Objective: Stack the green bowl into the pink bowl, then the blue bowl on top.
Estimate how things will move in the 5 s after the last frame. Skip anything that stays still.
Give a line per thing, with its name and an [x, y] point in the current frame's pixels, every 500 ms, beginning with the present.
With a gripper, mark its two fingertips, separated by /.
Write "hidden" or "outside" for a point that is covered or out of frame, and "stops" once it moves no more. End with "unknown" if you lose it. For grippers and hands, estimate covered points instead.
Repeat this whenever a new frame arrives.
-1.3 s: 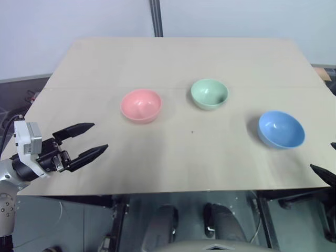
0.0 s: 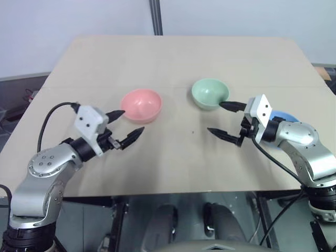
pink bowl: [141, 106] [141, 106] [143, 107] [171, 117] [193, 126] [194, 128] stops
green bowl: [209, 94] [209, 94] [209, 94] [209, 94] [209, 94] [209, 94] [209, 94] [208, 92] [208, 88] [191, 100] [197, 122]
left gripper: [125, 111]/[145, 127] [130, 109]/[148, 128] [142, 115]/[154, 127] [171, 132]/[176, 137] [184, 135]/[186, 144] [167, 116]/[171, 136] [149, 115]/[155, 137] [135, 123]/[142, 146] [132, 124]/[141, 149] [132, 120]/[141, 142] [145, 116]/[152, 140]
right gripper: [218, 104]/[207, 128] [230, 108]/[217, 133] [245, 112]/[229, 136] [250, 114]/[233, 137] [249, 113]/[232, 136] [243, 108]/[228, 131] [225, 95]/[218, 119] [213, 96]/[212, 109] [211, 104]/[211, 108] [200, 119]/[199, 124] [231, 100]/[224, 118]

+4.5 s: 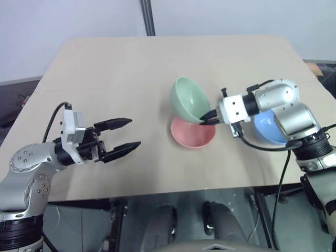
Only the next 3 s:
green bowl: [191, 100] [197, 122] [195, 125] stops
blue bowl: [280, 129] [280, 129] [278, 127] [242, 103] [207, 106] [193, 120] [191, 122]
left gripper: [132, 120]/[141, 142] [145, 116]/[152, 140] [155, 117]/[157, 143] [153, 116]/[157, 142] [150, 118]/[155, 143] [147, 116]/[156, 142] [144, 120]/[155, 142]
right gripper: [200, 119]/[199, 124] [231, 100]/[224, 118] [255, 121]/[247, 128] [230, 112]/[223, 117] [199, 119]/[195, 126] [196, 113]/[190, 133] [221, 109]/[212, 134]

